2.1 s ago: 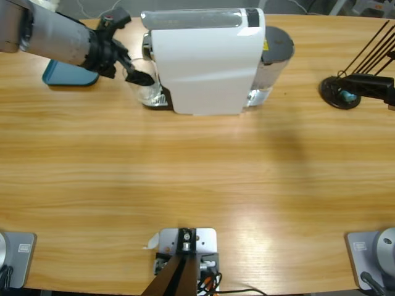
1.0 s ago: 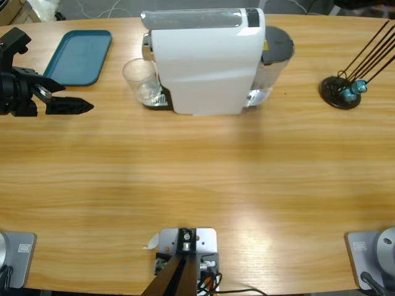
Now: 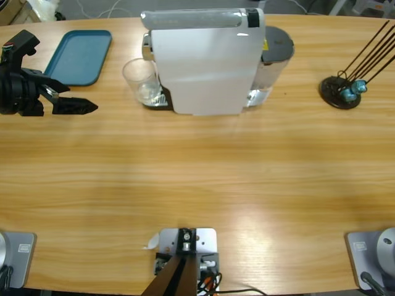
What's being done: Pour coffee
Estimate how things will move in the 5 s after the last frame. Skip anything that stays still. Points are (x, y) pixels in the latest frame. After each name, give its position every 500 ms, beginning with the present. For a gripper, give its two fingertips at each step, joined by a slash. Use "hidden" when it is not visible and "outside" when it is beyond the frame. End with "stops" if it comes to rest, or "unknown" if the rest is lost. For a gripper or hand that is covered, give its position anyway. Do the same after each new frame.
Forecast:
robot's right gripper: outside outside (262, 1)/(262, 1) (258, 4)/(258, 4) (258, 7)/(258, 7) outside outside (261, 1)/(261, 1) outside (261, 0)/(261, 0) (260, 4)/(260, 4)

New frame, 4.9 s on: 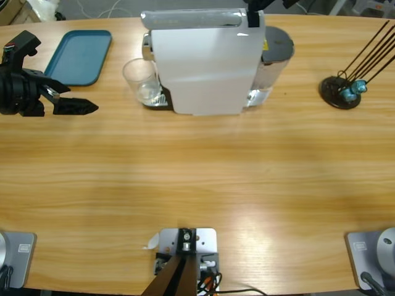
robot's left gripper: (56, 86)/(82, 106) (56, 86)/(82, 106) (56, 86)/(82, 106) (55, 86)/(83, 107) (54, 79)/(80, 112) (36, 75)/(68, 107) (33, 73)/(66, 105) (33, 72)/(66, 104) (33, 72)/(66, 103) (37, 73)/(70, 104) (38, 73)/(71, 104)
robot's right gripper: (261, 2)/(261, 2) (259, 6)/(259, 6) outside (279, 38)/outside (301, 124)/(333, 83) (313, 138)/(344, 97) (309, 140)/(340, 100) (307, 141)/(339, 101) (307, 145)/(337, 105) stops

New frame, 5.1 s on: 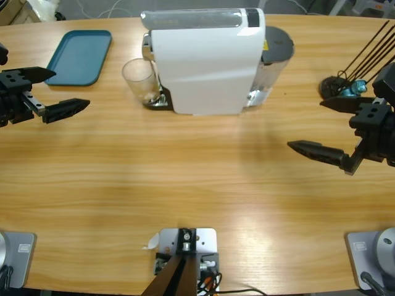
robot's left gripper: (39, 73)/(72, 104) (40, 73)/(73, 104) (40, 73)/(73, 104) (40, 73)/(73, 103) (40, 65)/(74, 95) (60, 56)/(92, 84) (91, 68)/(116, 91) (110, 65)/(132, 86) (114, 66)/(134, 85) (121, 61)/(139, 79) (129, 74)/(147, 91)
robot's right gripper: (306, 146)/(337, 106) (306, 146)/(336, 106) (305, 146)/(336, 107) (305, 146)/(336, 107) (303, 146)/(334, 107) (302, 144)/(332, 105) (302, 144)/(332, 105) (301, 144)/(332, 105) (298, 145)/(328, 107) stops

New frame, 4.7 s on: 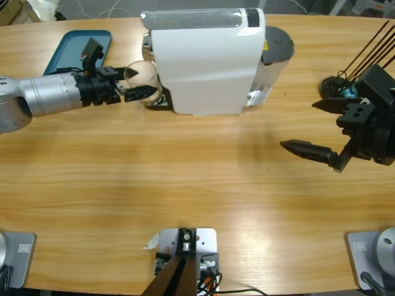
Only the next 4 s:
clear glass cup: (143, 83) (144, 83) (130, 80) (89, 65) (58, 60) (54, 63) stops
robot's left gripper: (128, 72)/(146, 90) (134, 77)/(143, 85) (140, 75)/(143, 79) (67, 55)/(72, 56) (38, 45)/(43, 46) (42, 58)/(55, 58) (34, 56)/(59, 57) (9, 28)/(36, 47) (83, 109)/(104, 136)
robot's right gripper: (298, 145)/(328, 107) (298, 145)/(328, 107) (298, 144)/(327, 108) (298, 144)/(327, 108) (298, 144)/(327, 107) (298, 143)/(327, 107) (298, 144)/(328, 106) (301, 143)/(328, 109) (294, 158)/(319, 122)

